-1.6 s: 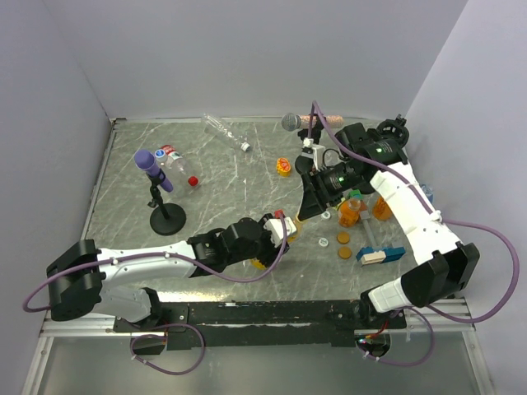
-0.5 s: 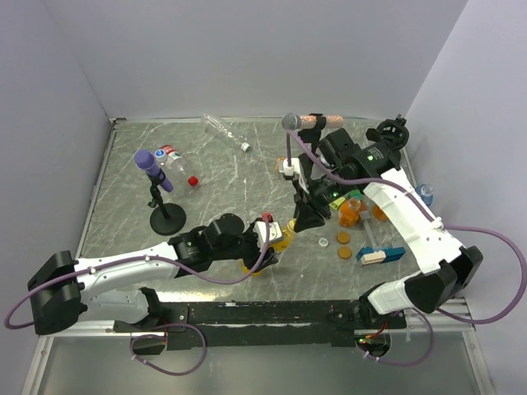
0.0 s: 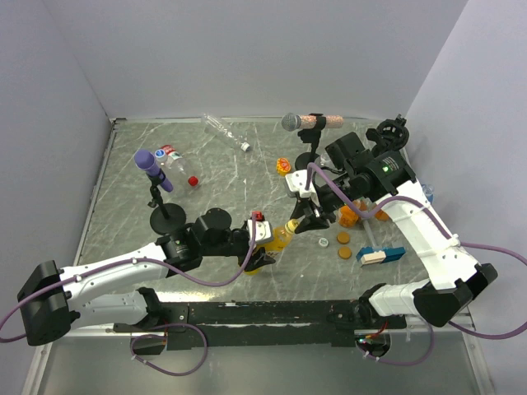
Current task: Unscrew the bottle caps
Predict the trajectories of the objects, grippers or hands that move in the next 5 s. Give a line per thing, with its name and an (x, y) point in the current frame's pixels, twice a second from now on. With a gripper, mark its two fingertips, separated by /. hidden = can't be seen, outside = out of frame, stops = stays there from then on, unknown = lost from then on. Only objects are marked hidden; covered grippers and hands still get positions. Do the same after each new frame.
robot's left gripper: (271, 242)/(275, 260) (271, 244)/(275, 261) (271, 240)/(278, 256) (276, 234)/(285, 251) (278, 233)/(287, 249) (279, 233)/(287, 250) (271, 247)/(275, 265) (267, 247)/(269, 265) (268, 246)/(271, 264) (269, 239)/(276, 256) (278, 234)/(287, 250)
robot's right gripper: (295, 230)/(292, 219) (292, 232)/(289, 214) (303, 221)/(313, 206) (302, 221)/(314, 215) (301, 216)/(310, 213) (302, 217)/(306, 214) (289, 233)/(287, 224) (288, 234)/(284, 223) (289, 240)/(285, 220) (301, 223)/(311, 210) (298, 217)/(310, 212)

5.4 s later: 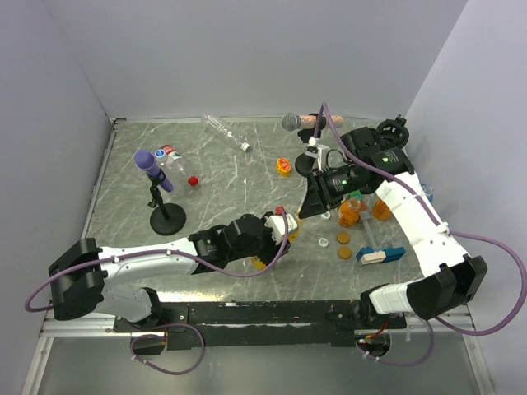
yellow juice bottle: (275, 244) (272, 245) (253, 224) (219, 170) (197, 152) (185, 155) (184, 159) (185, 164) (197, 164) (224, 165) (249, 170)
yellow bottle cap: (299, 215) (299, 203) (297, 193) hidden hidden hidden (259, 165) hidden hidden (259, 163) (259, 163)
robot's left gripper: (279, 234)/(287, 250) (276, 236)/(284, 252) (253, 225)/(264, 241) (215, 165)/(232, 173) (192, 146)/(211, 153) (179, 150)/(199, 157) (180, 152)/(200, 161) (180, 158)/(199, 167) (194, 158)/(211, 168) (224, 159)/(238, 168) (246, 163)/(259, 170)
robot's right gripper: (300, 216)/(305, 213) (299, 199)/(304, 195) (296, 206)/(302, 201) (282, 211)/(287, 205) (251, 187)/(257, 181) (244, 165)/(251, 160) (250, 165)/(260, 157) (246, 182)/(257, 172) (267, 233)/(270, 220) (304, 227)/(307, 212) (319, 222)/(323, 208)

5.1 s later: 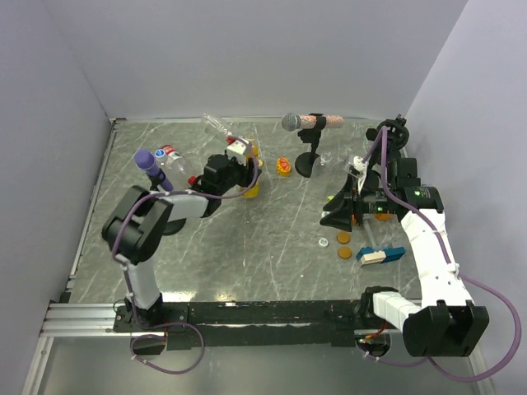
yellow juice bottle: (251, 170) (266, 155) stops
robot's left gripper: (248, 164)/(261, 170) (264, 147)/(277, 153) (264, 150)/(277, 155) (263, 150)/(280, 158) (262, 144)/(284, 154) (258, 139)/(281, 148) (242, 126)/(267, 132) (217, 117)/(239, 104) (228, 139)/(246, 127) (238, 148)/(252, 138) (240, 150)/(250, 142)

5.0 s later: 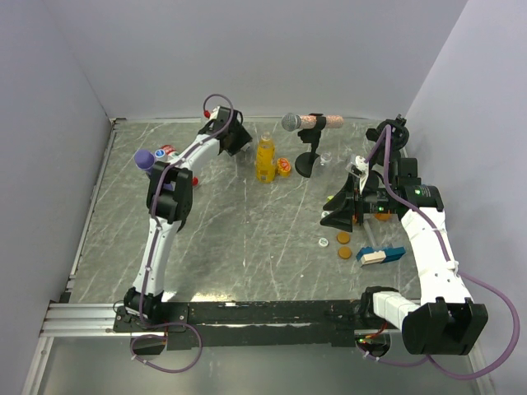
clear bottle with white cap: (226, 132) hidden hidden hidden hidden (211, 154) (211, 155) (211, 156) (214, 155) (215, 155) (205, 119)
robot's left gripper: (240, 150)/(250, 142) (242, 149)/(248, 143) (241, 150)/(246, 145) (225, 172)/(232, 169) (218, 184)/(234, 180) (214, 169)/(230, 165) (213, 169)/(228, 164) (216, 174)/(231, 165) (219, 178)/(232, 170) (221, 173)/(228, 169) (213, 152)/(221, 148)

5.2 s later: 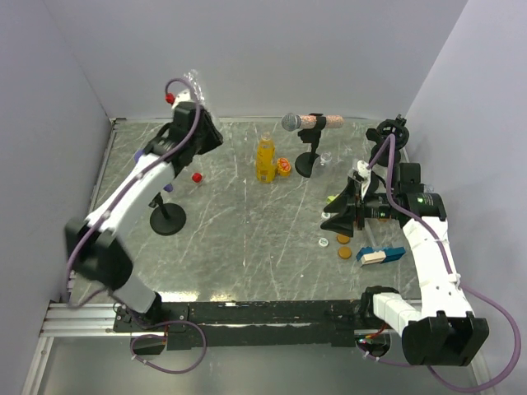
clear bottle with white cap: (201, 103) (210, 130) (242, 172) (290, 206) (313, 224) hidden (306, 253) (306, 252) (306, 247) stops
robot's left gripper: (212, 141)/(220, 137) (207, 174)/(215, 177) (231, 214)/(235, 220) (265, 247)/(268, 254) (276, 261)/(280, 266) (278, 267)/(282, 271) (275, 260)/(281, 265) (241, 229)/(252, 252) (241, 229)/(248, 259) (240, 222)/(249, 252) (258, 222)/(261, 260)
robot's right gripper: (321, 225)/(324, 209) (330, 222)/(334, 184) (331, 247)/(330, 203) (331, 241)/(328, 197) (320, 253)/(303, 219) (322, 255)/(305, 230) (318, 252)/(309, 235) (315, 269)/(310, 251) (310, 263)/(307, 244) stops

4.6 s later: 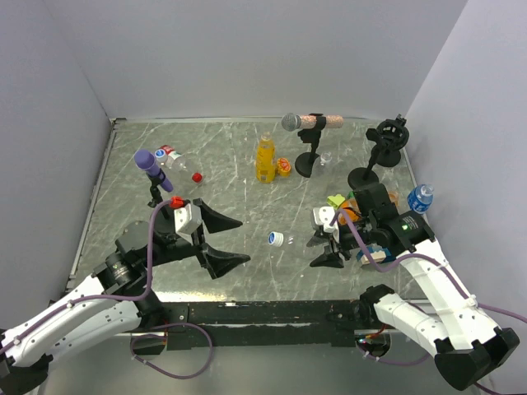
robot's left gripper: (242, 224)/(250, 255) (264, 222)/(266, 260) (273, 225)/(274, 250) (275, 238)/(275, 241) (273, 234)/(274, 236) (275, 231)/(279, 230) (254, 237)/(263, 263) (273, 226)/(274, 262) (277, 227)/(278, 249) (277, 232)/(278, 242) (277, 238)/(282, 241)

